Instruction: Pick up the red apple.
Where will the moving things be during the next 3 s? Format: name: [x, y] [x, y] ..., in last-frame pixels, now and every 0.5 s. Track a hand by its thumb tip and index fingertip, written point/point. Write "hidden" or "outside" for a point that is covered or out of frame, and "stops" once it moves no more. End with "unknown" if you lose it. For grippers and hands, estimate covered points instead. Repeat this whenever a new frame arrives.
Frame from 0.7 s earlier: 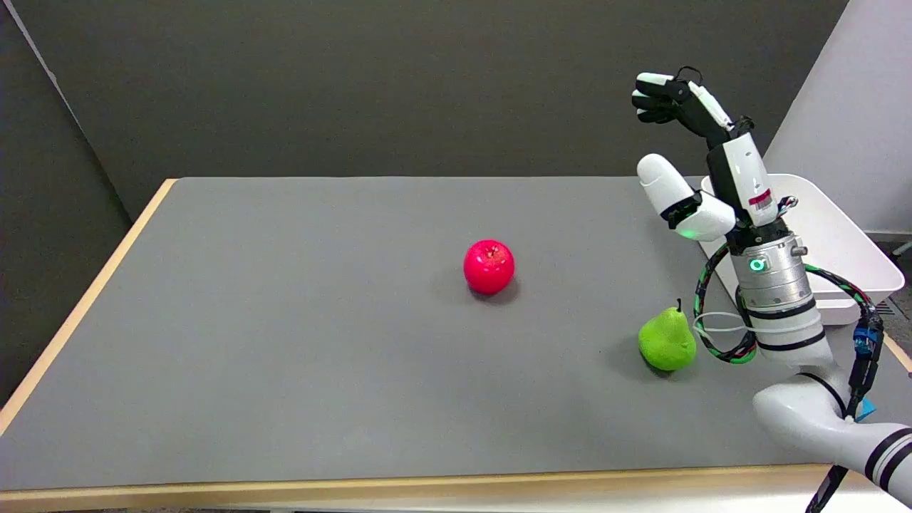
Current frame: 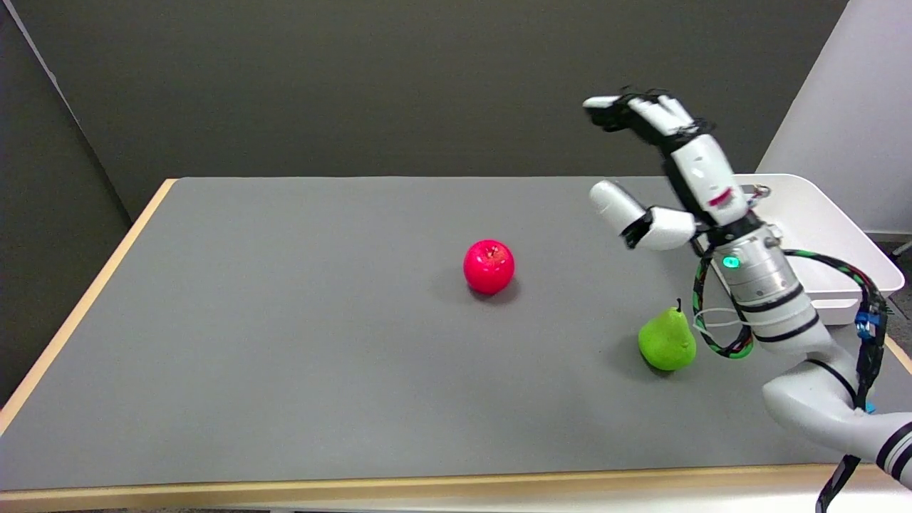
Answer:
red apple: [489, 266] [489, 266] [489, 266] [492, 271] [498, 279] [522, 239] [546, 197]
white five-fingered robot hand: [597, 188]/[587, 107] [545, 224]/[530, 153] [493, 259]/[473, 199] [476, 290]/[457, 234] [483, 317]/[469, 261] [502, 278]/[494, 221] [519, 234]/[517, 175]

